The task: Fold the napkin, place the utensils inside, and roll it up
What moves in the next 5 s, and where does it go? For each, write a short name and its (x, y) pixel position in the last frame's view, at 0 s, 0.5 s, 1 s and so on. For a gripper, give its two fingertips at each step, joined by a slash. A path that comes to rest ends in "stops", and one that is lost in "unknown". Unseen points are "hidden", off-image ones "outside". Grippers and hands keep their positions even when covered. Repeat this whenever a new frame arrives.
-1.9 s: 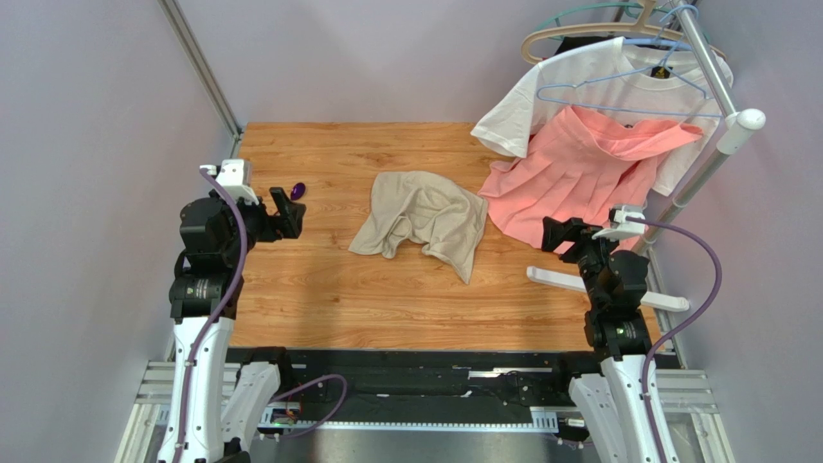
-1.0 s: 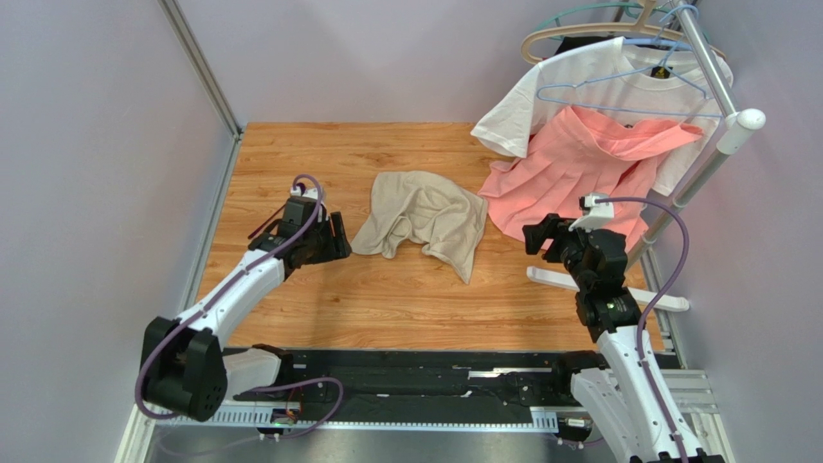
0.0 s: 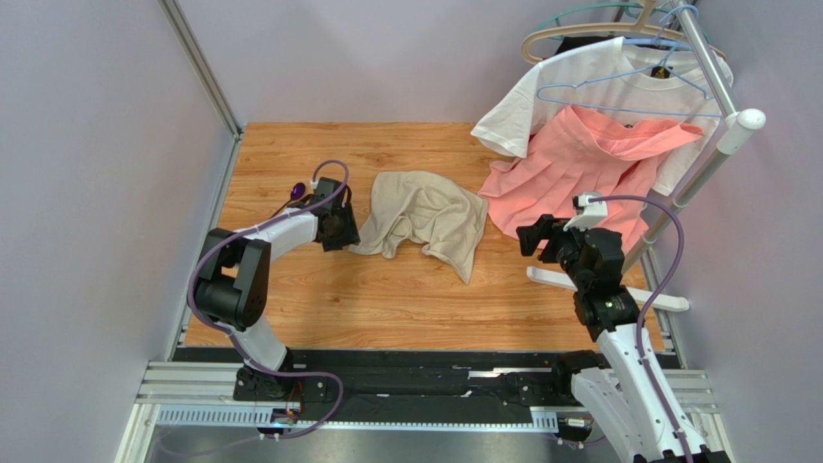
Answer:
beige cloth napkin: (426, 219) (426, 219) (426, 219) (426, 219) (416, 217) (415, 216) (399, 210) (379, 207) (384, 188) (372, 210) (393, 236)
robot's left gripper: (342, 247)/(357, 242) (344, 249)/(357, 246) (350, 245)/(356, 244) (349, 247)/(349, 247) (325, 229)/(325, 229) (325, 222)/(325, 222) (321, 183)/(321, 183) (287, 134)/(287, 134) (265, 96)/(265, 96) (277, 83)/(277, 83) (314, 162)/(341, 158)
robot's right gripper: (518, 229)/(545, 229) (517, 229)/(544, 228) (520, 227)/(547, 226) (503, 234)/(529, 230) (452, 278)/(471, 268) (456, 283)/(471, 276) (466, 274)/(466, 274) (495, 233)/(495, 233) (529, 201)/(529, 201) (518, 198)/(518, 198) (500, 246)/(500, 246)

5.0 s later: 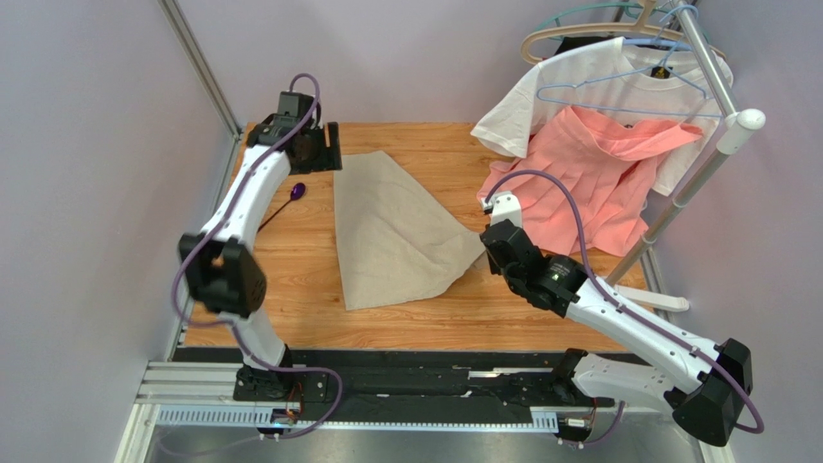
beige cloth napkin: (395, 238) (395, 238) (395, 238) (395, 238) (395, 238) (395, 238) (395, 238) (396, 238) (390, 220) (380, 152) (350, 142)
robot's left gripper: (311, 170)/(339, 166) (328, 283)/(349, 281) (341, 302)/(355, 299) (341, 308)/(352, 305) (339, 309)/(350, 305) (336, 307)/(347, 302) (338, 305)/(347, 301) (343, 302)/(343, 302) (314, 230)/(314, 230) (256, 69)/(256, 69) (183, 84)/(183, 84)
robot's right gripper: (498, 247)/(498, 247) (489, 254)/(489, 254) (488, 256)/(488, 256) (491, 255)/(491, 255) (490, 258)/(490, 258) (489, 260)/(489, 260) (488, 261)/(488, 261) (492, 261)/(492, 261) (480, 227)/(480, 227) (466, 81)/(466, 81) (544, 90)/(544, 90)

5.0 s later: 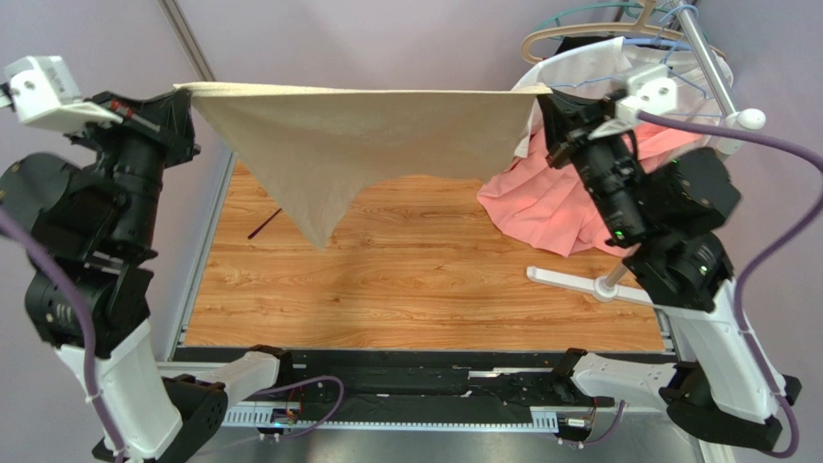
beige cloth napkin: (350, 141) (363, 224) (378, 150) (372, 167) (379, 228) stops
robot's left gripper: (183, 84)/(183, 84) (250, 70)/(250, 70) (270, 91)/(270, 91) (201, 102)/(201, 102) (276, 104)/(276, 104) (304, 126)/(335, 119) (325, 155)/(357, 147) (414, 228)/(438, 242) (467, 296)/(477, 311) (466, 299)/(476, 310) (462, 300)/(471, 309)
robot's right gripper: (544, 90)/(544, 90) (499, 80)/(499, 80) (487, 90)/(487, 90) (533, 95)/(533, 95) (479, 95)/(479, 95) (444, 133)/(474, 121) (418, 179)/(445, 166) (489, 200)/(520, 202) (511, 216)/(541, 223) stops

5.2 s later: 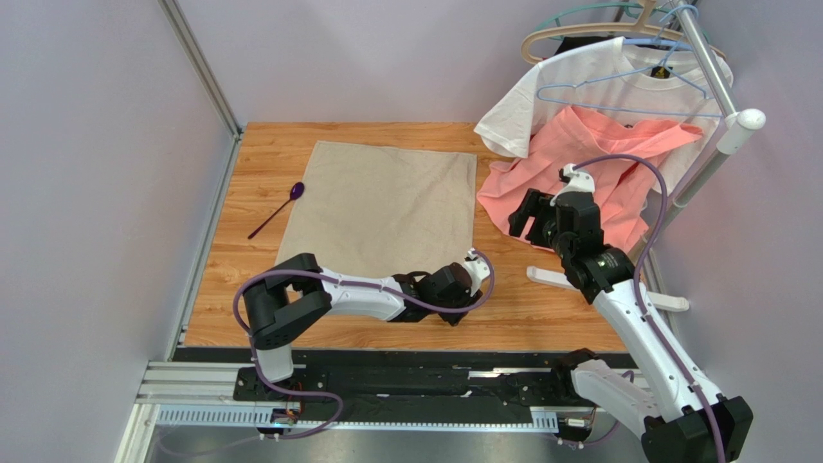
beige cloth napkin: (381, 226) (381, 227) (386, 236) (404, 267) (388, 260) (377, 252) (372, 246) (370, 244) stops
robot's left gripper: (459, 303)/(467, 312) (460, 304)/(466, 310) (476, 320)/(476, 320) (514, 336)/(514, 336) (423, 238)/(423, 238) (367, 215)/(367, 215) (342, 199)/(342, 199) (328, 194)/(328, 194) (323, 186)/(323, 186) stops

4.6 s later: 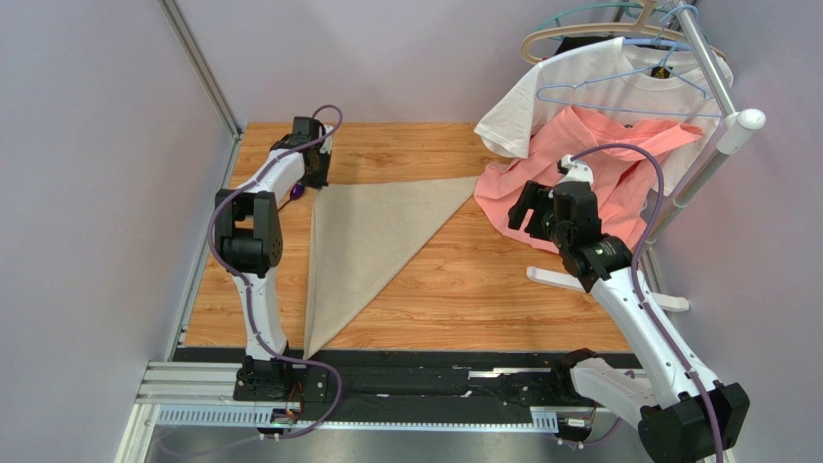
robot's left gripper: (319, 187)/(319, 187) (317, 189)/(317, 189) (315, 188)/(315, 188) (313, 190)/(313, 190) (306, 188)/(317, 190) (312, 178)/(327, 179) (317, 214)/(333, 211) (308, 242)/(317, 239) (310, 250)/(316, 248) stops
robot's right gripper: (512, 212)/(542, 219) (512, 211)/(542, 218) (511, 211)/(541, 218) (510, 211)/(540, 218) (507, 212)/(537, 218) (497, 210)/(526, 215) (466, 207)/(488, 213) (451, 213)/(472, 220) (454, 213)/(475, 220) (458, 208)/(479, 215) (462, 207)/(484, 213)

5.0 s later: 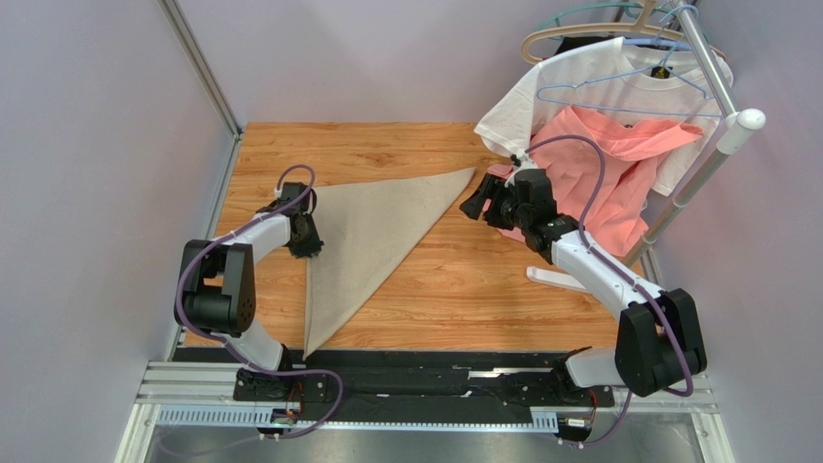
robot's left gripper: (310, 254)/(315, 253) (312, 254)/(312, 254) (311, 255)/(311, 255) (311, 255)/(311, 255) (311, 256)/(311, 256) (306, 256)/(306, 256) (304, 253)/(304, 253) (302, 249)/(305, 249) (291, 210)/(310, 206) (294, 196)/(311, 193) (288, 196)/(305, 192)
robot's right gripper: (463, 206)/(484, 212) (468, 205)/(491, 211) (475, 206)/(498, 212) (475, 207)/(499, 213) (475, 207)/(499, 213) (475, 208)/(499, 215) (475, 210)/(499, 216) (476, 210)/(500, 216) (465, 195)/(488, 202) (450, 169)/(471, 179) (455, 167)/(474, 176)

